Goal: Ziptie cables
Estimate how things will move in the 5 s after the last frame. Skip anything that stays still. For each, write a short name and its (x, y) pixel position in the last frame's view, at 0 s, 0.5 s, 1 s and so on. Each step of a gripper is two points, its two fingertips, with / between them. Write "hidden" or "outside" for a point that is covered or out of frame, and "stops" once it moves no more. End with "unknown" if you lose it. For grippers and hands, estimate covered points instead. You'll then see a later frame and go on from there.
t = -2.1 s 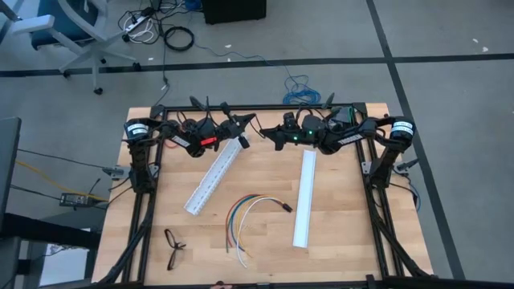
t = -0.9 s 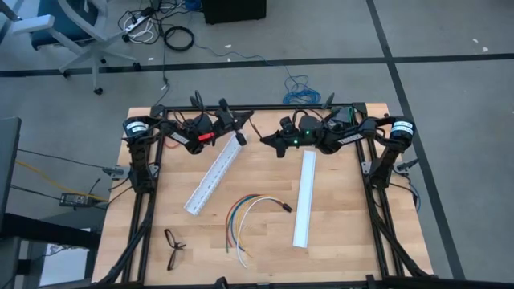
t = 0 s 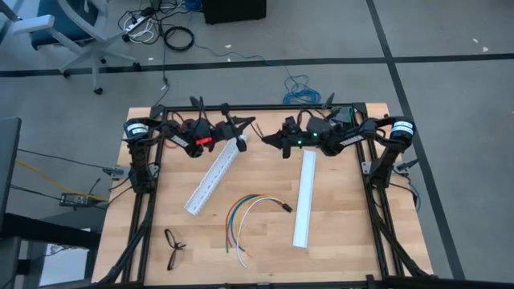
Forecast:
black zip tie: (258, 132) (260, 131) (260, 130) (261, 131) (262, 131) (262, 131) (263, 131) (262, 129) (261, 131) (259, 137) (256, 144)
robot's left gripper: (255, 118)/(255, 118) (259, 117)/(259, 117) (259, 117)/(259, 117) (260, 118)/(260, 118) (260, 118)/(260, 118) (262, 120)/(262, 120) (263, 123)/(263, 123) (264, 125)/(264, 125) (264, 125)/(264, 125) (260, 124)/(260, 125) (260, 142)/(260, 142)
robot's right gripper: (263, 139)/(263, 139) (264, 138)/(264, 138) (264, 137)/(264, 137) (264, 135)/(264, 135) (264, 135)/(264, 135) (265, 133)/(265, 133) (265, 132)/(265, 132) (263, 128)/(263, 128) (263, 131)/(263, 130) (266, 139)/(265, 135) (281, 145)/(280, 141)

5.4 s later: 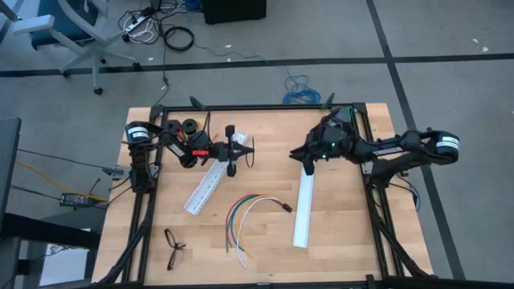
black zip tie: (251, 154) (251, 157) (249, 163) (248, 170) (249, 177) (249, 178) (249, 178) (250, 173) (250, 174) (250, 177) (250, 181)
multicolored cable bundle: (249, 218) (249, 218) (249, 218) (249, 218) (249, 218) (249, 217) (248, 215) (278, 163) (274, 168) (259, 178) (255, 179)
robot's left gripper: (254, 150)/(254, 150) (256, 153)/(256, 153) (256, 159)/(256, 159) (254, 167)/(254, 167) (254, 173)/(254, 173) (254, 174)/(254, 174) (254, 174)/(254, 174) (255, 168)/(255, 169) (255, 168)/(255, 169) (255, 172)/(255, 172) (255, 176)/(255, 176)
robot's right gripper: (289, 156)/(290, 153) (289, 166)/(290, 162) (294, 183)/(295, 179) (291, 199)/(291, 198) (288, 212)/(289, 207) (282, 216)/(284, 208) (280, 209)/(280, 207) (305, 150)/(307, 149) (290, 186)/(291, 184) (261, 201)/(262, 199) (256, 203)/(258, 195)

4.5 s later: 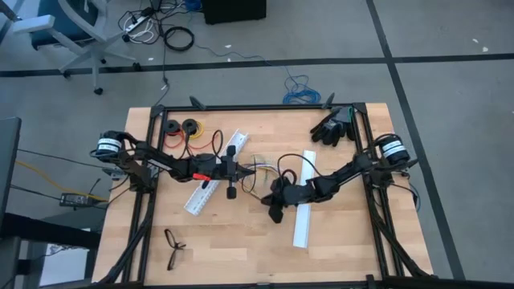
black zip tie: (250, 177) (250, 181) (251, 183) (253, 183) (252, 184) (252, 184) (253, 182) (254, 181) (260, 183) (274, 189) (283, 200)
robot's left gripper: (255, 172)/(255, 172) (255, 176)/(255, 176) (253, 181)/(253, 181) (256, 183)/(256, 183) (256, 181)/(256, 181) (256, 180)/(256, 180) (256, 178)/(256, 178) (258, 176)/(258, 179) (256, 174)/(257, 182) (251, 187)/(250, 194) (251, 192)/(249, 199)
robot's right gripper: (261, 201)/(262, 199) (256, 203)/(258, 195) (258, 184)/(259, 175) (256, 183)/(256, 176) (258, 185)/(258, 180) (256, 182)/(256, 177) (256, 179)/(255, 177) (257, 180)/(257, 180) (261, 180)/(261, 180) (273, 190)/(273, 190) (278, 207)/(278, 207)

